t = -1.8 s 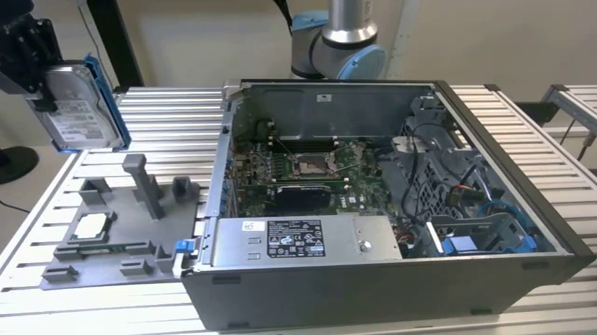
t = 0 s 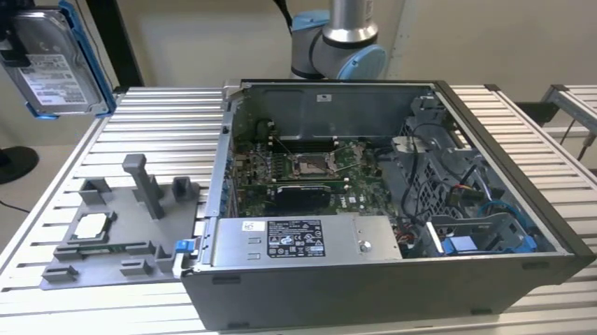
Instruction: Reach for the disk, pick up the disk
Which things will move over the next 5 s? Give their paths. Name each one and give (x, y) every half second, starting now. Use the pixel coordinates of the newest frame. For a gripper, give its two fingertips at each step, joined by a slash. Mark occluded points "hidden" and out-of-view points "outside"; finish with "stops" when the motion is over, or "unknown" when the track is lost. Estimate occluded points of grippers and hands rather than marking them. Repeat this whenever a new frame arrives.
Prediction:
hard disk in blue caddy: (56, 63) (49, 53) (42, 43) (42, 42) (50, 42) (60, 42) (70, 42) (80, 42) (90, 42) (100, 42) (110, 42)
gripper: (25, 58)/(25, 58) (19, 47)/(19, 47) (12, 37)/(12, 37) (12, 36)/(12, 36) (19, 36)/(19, 36) (31, 36)/(31, 36) (44, 36)/(44, 36) (55, 36)/(55, 36) (67, 36)/(67, 36) (78, 36)/(78, 36) (89, 37)/(89, 37)

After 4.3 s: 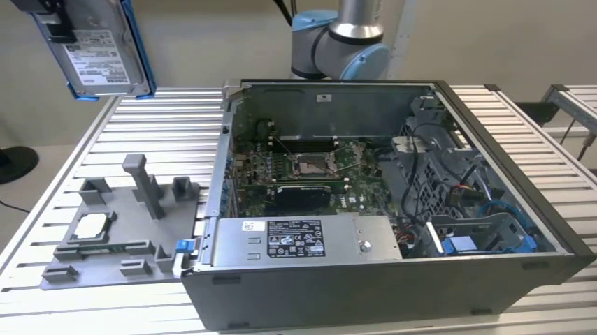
hard disk in blue caddy: (96, 42) (106, 42) (116, 42) (125, 42) (135, 42) (144, 42) (153, 42) (163, 42) (172, 42) (181, 42) (190, 42)
gripper: (74, 36)/(74, 36) (85, 36)/(85, 36) (96, 37)/(96, 37) (107, 37)/(107, 37) (117, 37)/(117, 37) (127, 37)/(127, 37) (138, 37)/(138, 37) (148, 37)/(148, 37) (157, 37)/(157, 37) (167, 37)/(167, 37) (177, 37)/(177, 37)

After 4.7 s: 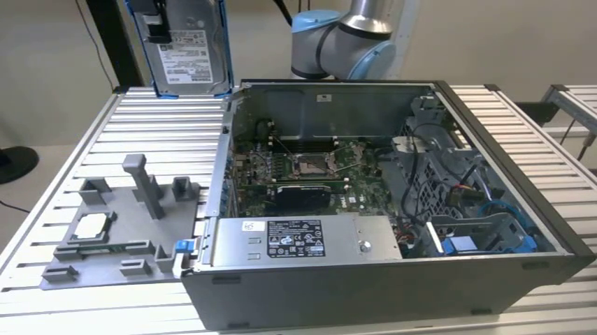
hard disk in blue caddy: (185, 42) (194, 42) (203, 42) (213, 42) (222, 42) (230, 42) (240, 42) (250, 42) (260, 42) (268, 42) (278, 42)
gripper: (171, 37)/(171, 37) (181, 37)/(181, 37) (191, 37)/(191, 37) (200, 37)/(200, 37) (210, 37)/(210, 37) (219, 37)/(219, 37) (228, 37)/(228, 37) (238, 37)/(238, 37) (249, 37)/(249, 37) (258, 37)/(258, 37) (266, 37)/(266, 37)

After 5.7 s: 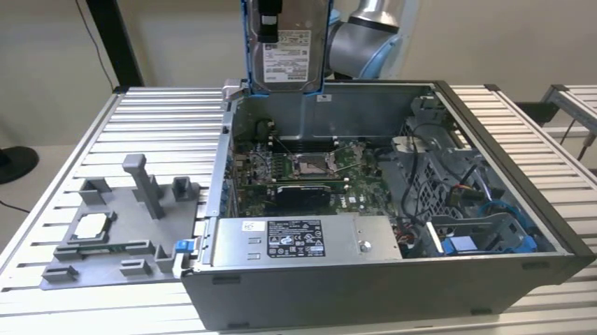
hard disk in blue caddy: (287, 42) (296, 42) (302, 42) (309, 42) (315, 42) (321, 42) (328, 42) (334, 42) (339, 42) (343, 42) (348, 42)
gripper: (277, 37)/(277, 37) (285, 37)/(285, 37) (292, 37)/(292, 37) (299, 37)/(299, 37) (305, 37)/(305, 37) (311, 37)/(311, 37) (317, 37)/(317, 37) (323, 37)/(323, 37) (328, 37)/(328, 37) (333, 37)/(333, 37) (338, 37)/(338, 37)

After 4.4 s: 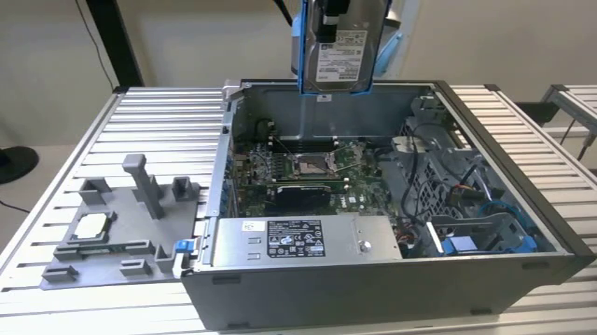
hard disk in blue caddy: (342, 42) (347, 42) (351, 42) (353, 42) (354, 42) (356, 42) (357, 42) stops
gripper: (332, 37)/(332, 37) (337, 37)/(337, 37) (340, 37)/(340, 37) (343, 37)/(343, 37) (344, 37)/(344, 37) stops

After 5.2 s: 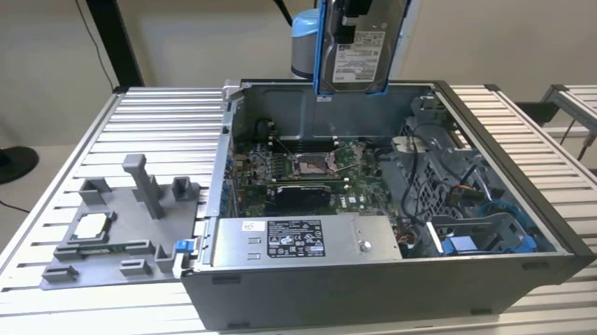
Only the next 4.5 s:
hard disk in blue caddy: (361, 43) (362, 43) (362, 43) (363, 44) (368, 44) (375, 46) (385, 47) (396, 47) (406, 47) (416, 47)
gripper: (349, 38)/(349, 38) (349, 38)/(349, 38) (350, 39)/(350, 39) (351, 39)/(351, 39) (354, 40)/(354, 40) (363, 41)/(363, 41) (373, 43)/(373, 43) (385, 44)/(385, 44) (395, 44)/(395, 44) (404, 44)/(404, 44)

